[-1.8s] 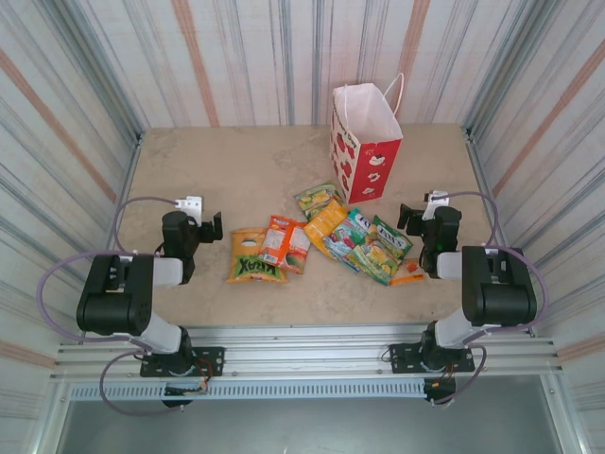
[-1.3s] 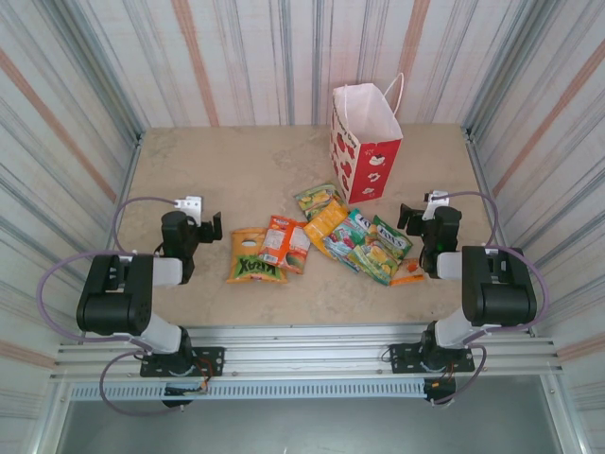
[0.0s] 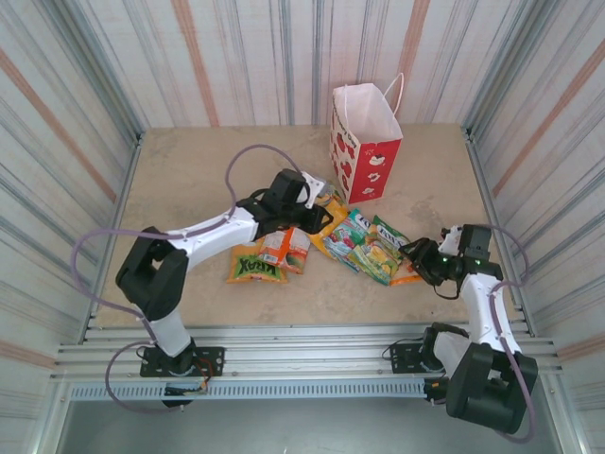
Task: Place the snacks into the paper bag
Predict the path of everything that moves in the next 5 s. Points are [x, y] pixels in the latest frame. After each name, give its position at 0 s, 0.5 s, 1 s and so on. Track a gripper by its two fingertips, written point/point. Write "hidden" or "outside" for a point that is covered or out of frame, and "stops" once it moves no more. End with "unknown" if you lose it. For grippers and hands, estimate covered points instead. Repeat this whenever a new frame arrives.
green Fox's candy bag: [380, 251] [380, 251] [380, 250] [380, 250] [381, 248] [389, 236] [389, 218] [393, 188] [398, 155] [403, 122] hidden
robot's left gripper: [321, 215]/[331, 219] [352, 229]/[358, 233] [364, 236]/[370, 240] [366, 242]/[370, 244] [366, 241]/[370, 243] [361, 231]/[365, 233] [349, 204]/[354, 206] [332, 188]/[337, 190] [333, 189]/[341, 193] [320, 174]/[330, 179] [306, 168]/[316, 172]
robot's right gripper: [400, 249]/[411, 264] [403, 253]/[410, 268] [393, 249]/[400, 266] [387, 245]/[394, 260] [385, 246]/[389, 253] [399, 239]/[400, 241] [395, 220]/[397, 221] [394, 204]/[397, 204] [394, 197]/[397, 197] [411, 144]/[415, 144] [382, 93]/[386, 94]

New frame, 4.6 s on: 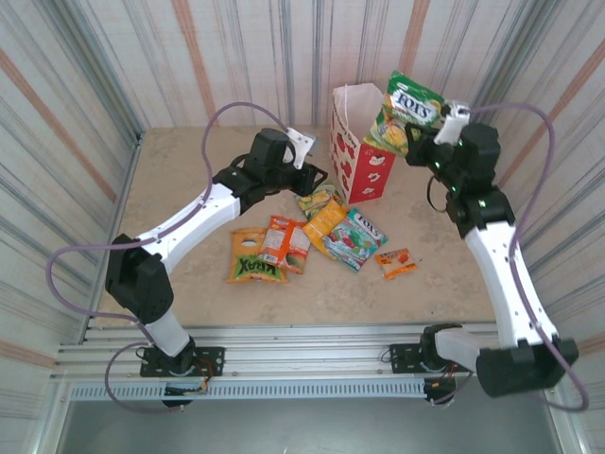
teal Fox's candy bag: [354, 239] [354, 239] [354, 239] [354, 239] [354, 239] [354, 239] [354, 240] [356, 239] [360, 223] [364, 199] [369, 191]
robot's left gripper: [315, 171]/[325, 176] [304, 167]/[315, 172] [303, 168]/[314, 172] [309, 176]/[319, 180] [323, 201]/[333, 203] [332, 223]/[343, 223] [336, 234]/[346, 235] [347, 232]/[352, 232] [349, 221]/[352, 222] [350, 196]/[352, 198] [345, 179]/[346, 181]
robot's right gripper: [407, 127]/[411, 127] [381, 95]/[385, 96] [372, 104]/[385, 107] [381, 113]/[399, 117] [388, 183]/[403, 189] [371, 233]/[383, 241] [364, 245]/[375, 251] [364, 246]/[373, 252] [378, 219]/[391, 224] [386, 204]/[405, 204] [382, 198]/[397, 194]

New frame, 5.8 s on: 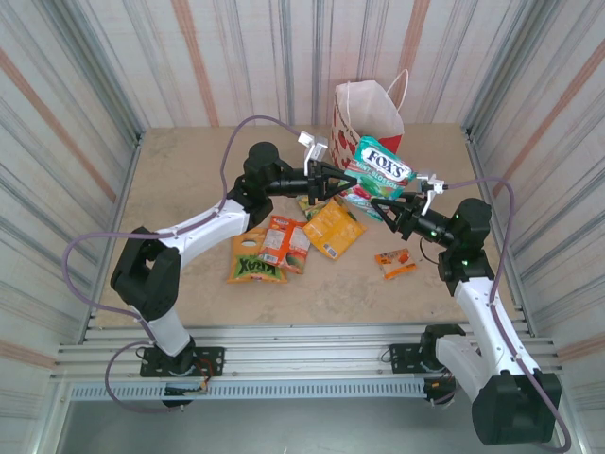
teal Fox's candy bag: [376, 178] [379, 176] [383, 172] [392, 153] [393, 94] hidden hidden hidden hidden hidden hidden
robot's left gripper: [355, 179]/[355, 181] [354, 179]/[355, 182] [347, 173]/[358, 187] [331, 171]/[350, 183] [313, 161]/[336, 173] [307, 158]/[331, 171] [307, 159]/[331, 172] [316, 179]/[340, 193] [301, 223]/[325, 229] [283, 240]/[307, 244] [258, 256]/[283, 257]
robot's right gripper: [372, 202]/[378, 195] [375, 199]/[377, 197] [380, 194]/[383, 192] [391, 174]/[394, 173] [391, 116]/[395, 116] [373, 116]/[384, 115] [374, 110]/[392, 108] [383, 160]/[402, 160] [358, 217]/[374, 217] [329, 252]/[344, 250] [311, 265]/[326, 264]

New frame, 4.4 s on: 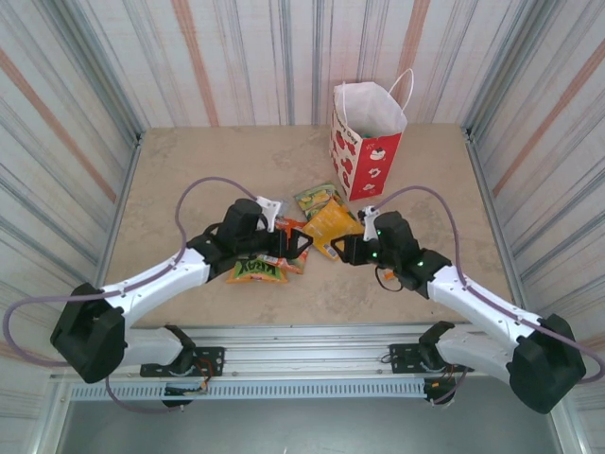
orange Fox's candy bag: [285, 244] [285, 244] [285, 244] [285, 244] [287, 243] [288, 243] [288, 243] [288, 243] [287, 238] [284, 232] [286, 223]
robot's left gripper: [287, 236]/[311, 240] [264, 254]/[289, 257] [248, 255]/[272, 251] [248, 250]/[270, 245] [259, 251]/[276, 246] [257, 237]/[274, 234] [260, 240]/[276, 237] [265, 238]/[279, 235] [278, 236]/[286, 235] [281, 230]/[282, 230] [275, 221]/[276, 221]
robot's right gripper: [333, 243]/[348, 242] [314, 264]/[330, 263] [302, 255]/[317, 254] [297, 254]/[310, 253] [295, 258]/[306, 257] [296, 259]/[306, 258] [296, 259]/[306, 258] [296, 259]/[306, 258] [296, 259]/[305, 258] [297, 255]/[310, 253] [310, 242]/[325, 238]

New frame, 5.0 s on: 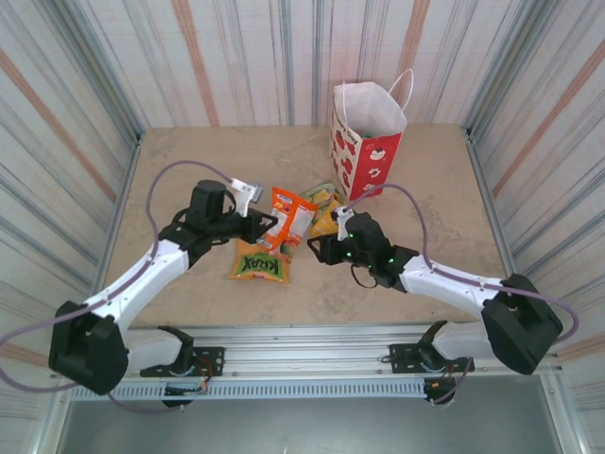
orange Fox's candy bag: [286, 223] [300, 220] [319, 227] [324, 229] [331, 227] [347, 189] [363, 132] [387, 71] [365, 132] [367, 144] [368, 145]
robot's left gripper: [276, 221]/[276, 221] [283, 221]/[283, 222] [296, 228]/[297, 229] [306, 230]/[306, 231] [304, 221]/[306, 226] [285, 202]/[303, 221] [275, 189]/[299, 206] [279, 190]/[304, 206] [278, 191]/[304, 207] [270, 196]/[297, 209] [242, 221]/[269, 220]
robot's right gripper: [309, 242]/[325, 239] [324, 240]/[341, 230] [335, 235]/[349, 222] [335, 238]/[342, 225] [342, 231]/[344, 228] [358, 203]/[361, 200] [374, 144]/[378, 142] [395, 78]/[400, 77] [376, 100]/[393, 96] [374, 130]/[394, 124] [326, 210]/[342, 202]

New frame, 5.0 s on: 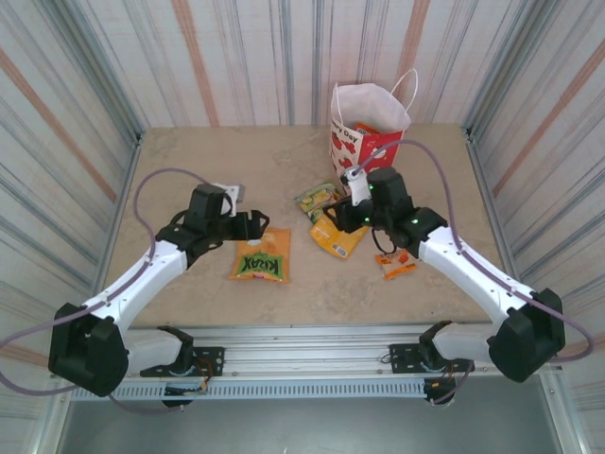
orange and green Krax bag: [262, 254] [262, 254] [262, 254] [262, 254] [263, 253] [268, 252] [269, 251] [274, 243] [285, 228] [301, 223] [315, 223]
robot's left gripper: [241, 221]/[268, 220] [214, 247]/[236, 235] [219, 255]/[237, 242] [228, 258]/[246, 247] [237, 263]/[256, 255] [244, 262]/[257, 257] [252, 261]/[256, 259] [259, 253]/[259, 253] [267, 237]/[267, 237] [279, 230]/[279, 230] [292, 229]/[292, 229]
robot's right gripper: [325, 211]/[341, 203] [280, 251]/[294, 243] [257, 264]/[264, 259] [257, 276]/[265, 271] [263, 256]/[271, 251] [272, 264]/[277, 261] [271, 264]/[280, 259] [286, 245]/[296, 239] [314, 235]/[325, 229] [330, 235]/[344, 226] [329, 233]/[341, 221]

